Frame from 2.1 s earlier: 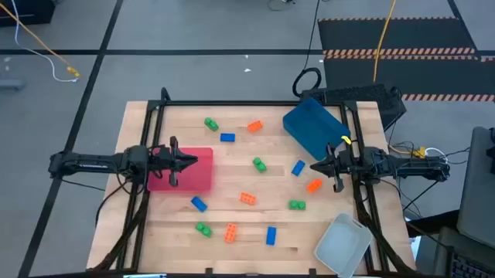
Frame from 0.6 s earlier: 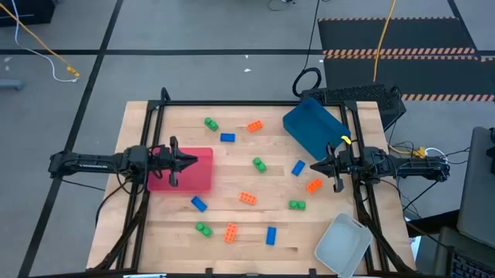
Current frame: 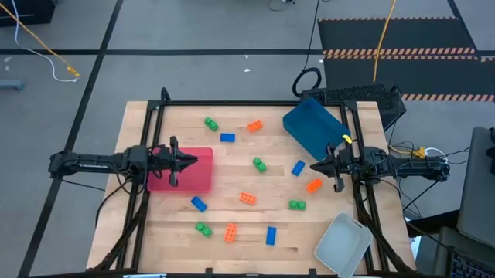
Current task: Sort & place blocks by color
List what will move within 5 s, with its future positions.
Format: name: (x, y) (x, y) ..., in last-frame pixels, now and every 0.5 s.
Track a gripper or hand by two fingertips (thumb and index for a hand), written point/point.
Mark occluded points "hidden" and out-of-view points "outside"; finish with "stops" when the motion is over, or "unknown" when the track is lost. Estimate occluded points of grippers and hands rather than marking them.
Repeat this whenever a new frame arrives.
human hand: outside outside outside outside (172, 276)/(170, 263) (181, 275)/(183, 262) (183, 275)/(188, 262) (182, 275)/(186, 264) (180, 276)/(183, 265) (179, 276)/(182, 267) outside
robot's left gripper: (198, 159)/(198, 161) (194, 153)/(194, 155) (185, 113)/(187, 115) (195, 101)/(200, 112) (202, 108)/(203, 121) (210, 107)/(209, 120) (213, 112)/(210, 125) (209, 118)/(207, 130) (209, 120)/(208, 131) (208, 120)/(207, 125) (210, 117)/(210, 120)
robot's right gripper: (309, 169)/(309, 169) (310, 163)/(310, 163) (324, 139)/(324, 139) (316, 148)/(317, 146) (311, 151)/(314, 141) stops

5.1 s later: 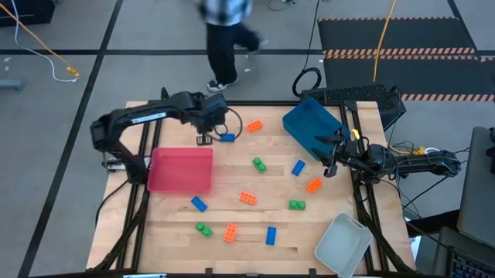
blue block: (227, 137) (227, 137) (227, 137) (227, 137) (227, 137) hidden hidden hidden (228, 137) (241, 135) (270, 129)
robot's left gripper: (208, 124)/(208, 127) (193, 153)/(193, 156) (191, 157)/(191, 160) (190, 152)/(192, 164) (210, 129)/(214, 143) (221, 123)/(224, 131) (225, 130)/(227, 137) (224, 133)/(226, 141) (224, 131)/(226, 139) (228, 133)/(229, 139) (271, 126)/(273, 133)

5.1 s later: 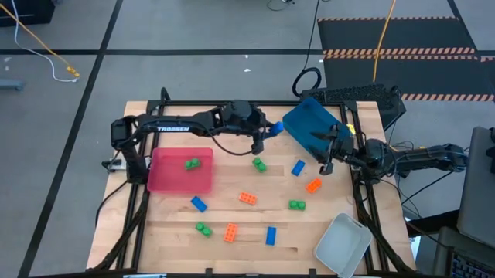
blue block: (276, 128) (278, 133) (280, 137) (284, 139) (298, 130) (311, 121) stops
robot's left gripper: (276, 127)/(277, 134) (280, 140)/(279, 147) (284, 142)/(283, 149) (282, 140)/(281, 149) (262, 123)/(263, 134) (246, 112)/(249, 122) (246, 114)/(249, 123) (245, 114)/(248, 123) (243, 113)/(247, 122) (244, 113)/(247, 122) (255, 124)/(258, 133)
robot's right gripper: (305, 145)/(308, 133) (279, 138)/(285, 121) (276, 150)/(279, 134) (277, 144)/(279, 136) (286, 132)/(290, 126) (308, 118)/(313, 114) (313, 117)/(319, 113) (309, 118)/(326, 109) (306, 122)/(322, 111) (308, 113)/(327, 106) (289, 129)/(301, 115)

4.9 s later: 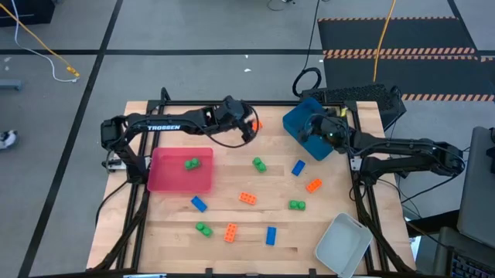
green block: (259, 164) (259, 164) (260, 164) (262, 164) (264, 165) (272, 170) stops
robot's left gripper: (251, 112)/(256, 120) (259, 149)/(257, 158) (260, 153)/(257, 162) (261, 156)/(258, 165) (262, 157)/(260, 164) (258, 164)/(258, 165) (251, 119)/(252, 124) (251, 113)/(256, 126) (254, 115)/(258, 126) stops
robot's right gripper: (294, 121)/(309, 110) (286, 138)/(296, 122) (282, 155)/(289, 138) (281, 154)/(288, 136) (282, 154)/(288, 136) (282, 155)/(288, 137) (283, 156)/(289, 138) (283, 156)/(289, 138) (281, 152)/(287, 133) (281, 142)/(288, 123) (281, 142)/(288, 124)

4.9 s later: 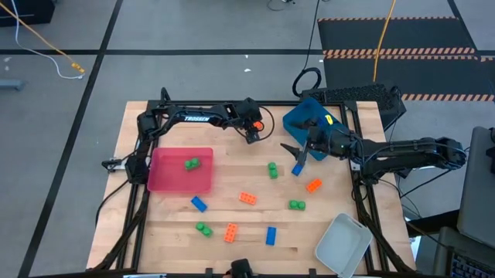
human hand: (227, 276)/(230, 274) (227, 276)/(230, 274) (225, 276)/(228, 274) (224, 276)/(227, 273) (223, 276)/(226, 270) (225, 275)/(225, 265) (228, 271)/(221, 261) (223, 270)/(217, 260) (221, 273)/(219, 263) (220, 275)/(218, 266) (219, 276)/(219, 269)
robot's left gripper: (253, 119)/(257, 128) (253, 120)/(256, 130) (251, 121)/(253, 128) (252, 122)/(253, 127) (250, 120)/(251, 125) (249, 120)/(251, 130) (246, 116)/(248, 127) (240, 115)/(242, 126) (241, 116)/(243, 128) (241, 117)/(243, 128) (244, 119)/(247, 131)

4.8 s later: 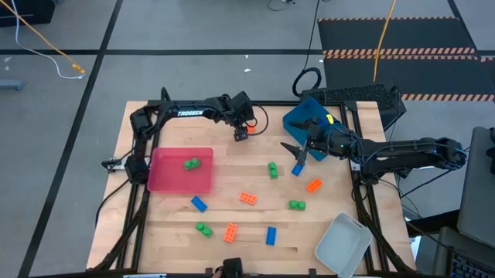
orange block: (248, 127) (248, 127) (248, 127) (248, 129) (247, 131) (247, 131) (246, 131) (245, 130) (244, 128) (246, 128) (260, 134)
robot's left gripper: (244, 119)/(246, 130) (243, 118)/(246, 129) (242, 119)/(245, 130) (242, 121)/(244, 132) (242, 121)/(246, 132) (243, 122)/(247, 132) (241, 123)/(246, 134) (240, 127)/(244, 136) (238, 126)/(240, 131) (241, 123)/(243, 129) (268, 133)/(268, 141)

